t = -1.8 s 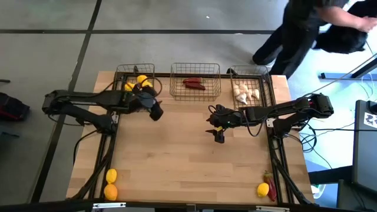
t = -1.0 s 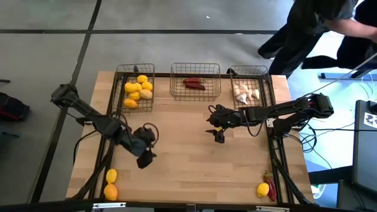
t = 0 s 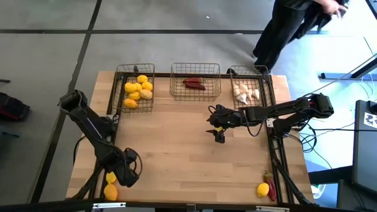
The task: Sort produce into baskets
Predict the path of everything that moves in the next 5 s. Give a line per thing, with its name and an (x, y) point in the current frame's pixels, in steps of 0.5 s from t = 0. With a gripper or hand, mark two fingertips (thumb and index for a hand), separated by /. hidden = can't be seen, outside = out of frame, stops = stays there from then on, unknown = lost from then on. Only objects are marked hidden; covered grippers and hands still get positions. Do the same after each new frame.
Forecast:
yellow lemon: (111, 176) hidden hidden hidden (135, 164) (143, 151) (152, 127) (153, 111) hidden hidden hidden
hand on the left: (346, 9)/(341, 18) (353, 4)/(349, 9) (360, 13)/(356, 17) (366, 25)/(363, 31) outside outside (356, 49)/(349, 55) (371, 47)/(363, 51) outside outside outside
robot's left gripper: (121, 170)/(127, 177) (110, 174)/(116, 182) (110, 173)/(115, 181) (115, 171)/(118, 178) (127, 166)/(130, 173) (142, 152)/(145, 158) (152, 127)/(155, 132) (149, 101)/(154, 106) (137, 87)/(143, 90) (138, 82)/(144, 84) (137, 81)/(145, 84)

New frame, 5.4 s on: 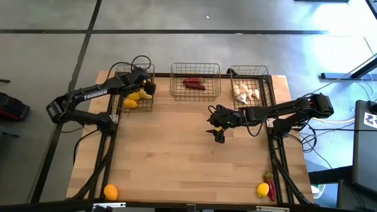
robot's left gripper: (139, 80)/(148, 84) (155, 88)/(162, 95) (163, 106)/(167, 115) (162, 135)/(162, 146) (163, 151)/(162, 163) (144, 175)/(144, 187) (120, 191)/(117, 204) (113, 186)/(108, 198) (113, 187)/(108, 199) (115, 189)/(112, 198) (127, 186)/(125, 194)

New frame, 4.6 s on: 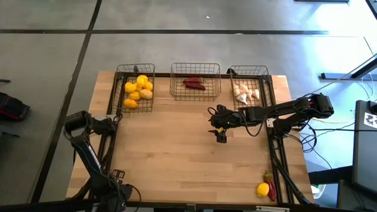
orange-yellow lemon: hidden hidden hidden hidden (151, 145) (152, 121) (150, 102) (147, 87) hidden (140, 97) (141, 99)
robot's left gripper: (116, 190)/(113, 198) (130, 184)/(128, 192) (138, 179)/(135, 187) (146, 162)/(145, 171) (152, 145)/(153, 152) (153, 123)/(156, 130) (148, 97)/(152, 103) (140, 84)/(146, 88) (134, 79)/(140, 82) (136, 88)/(142, 91) (134, 88)/(141, 92)

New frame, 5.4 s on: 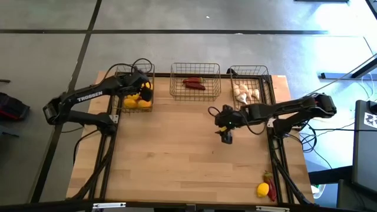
yellow lemon: (263, 190) (263, 190) (263, 190) (262, 190) (260, 188) (253, 182) (246, 174) (238, 164) (234, 161) stops
robot's left gripper: (137, 85)/(145, 90) (140, 86)/(147, 91) (146, 94)/(153, 100) (148, 97)/(154, 103) (147, 96)/(154, 102) (148, 95)/(154, 101) (149, 95)/(156, 101) (155, 96)/(161, 103) (158, 103)/(163, 110) stops
robot's right gripper: (215, 133)/(215, 123) (237, 159)/(237, 149) (264, 184)/(265, 173) (270, 195)/(269, 184) (268, 195)/(265, 183) (258, 189)/(256, 178) (252, 178)/(252, 168) (244, 166)/(244, 164) (247, 164)/(247, 162) (236, 167)/(237, 154) (236, 168)/(234, 155)

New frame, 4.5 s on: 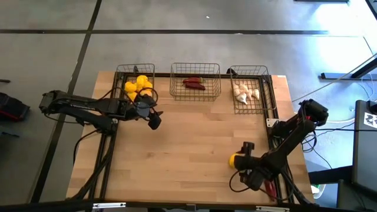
yellow lemon: (235, 161) (235, 160) (235, 159) (233, 154) (230, 145) (224, 138) (217, 131) (213, 128) (211, 128) (208, 129) (203, 127)
hand on the right: outside outside outside (357, 47)/(355, 52) (352, 39)/(350, 46) (330, 44)/(328, 50) (307, 48)/(307, 54) outside outside outside outside
robot's left gripper: (157, 105)/(163, 112) (157, 105)/(163, 112) (158, 105)/(163, 112) (160, 105)/(165, 113) (172, 112)/(176, 121) (189, 124)/(192, 133) (202, 126)/(207, 134) (205, 125)/(209, 132) stops
robot's right gripper: (236, 167)/(237, 154) (236, 168)/(234, 155) (235, 164)/(233, 154) (236, 160)/(235, 152) (228, 144)/(230, 136) (220, 133)/(222, 126) (214, 132)/(218, 124) (213, 132)/(216, 124) (209, 132)/(212, 124) stops

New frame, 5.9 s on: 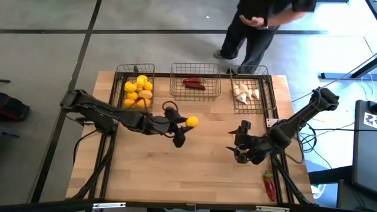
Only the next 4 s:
yellow lemon: (191, 122) (158, 100) hidden hidden hidden hidden (136, 97) stops
hand on the right: (252, 18)/(240, 16) (241, 36)/(240, 43) (260, 34)/(263, 42) (284, 24)/(287, 30) (293, 19)/(294, 23) stops
robot's left gripper: (190, 121)/(193, 127) (157, 99)/(163, 104) (135, 90)/(142, 93) (131, 93)/(139, 96) (135, 96)/(144, 101) (155, 106)/(160, 113) (160, 110)/(164, 119) (160, 109)/(165, 117) (163, 107)/(168, 116)
robot's right gripper: (226, 146)/(228, 133) (228, 146)/(231, 133) (228, 145)/(231, 133) (228, 145)/(231, 133) (230, 147)/(233, 135) (237, 155)/(238, 142) (258, 179)/(261, 168) (265, 182)/(271, 171) (264, 184)/(269, 173)

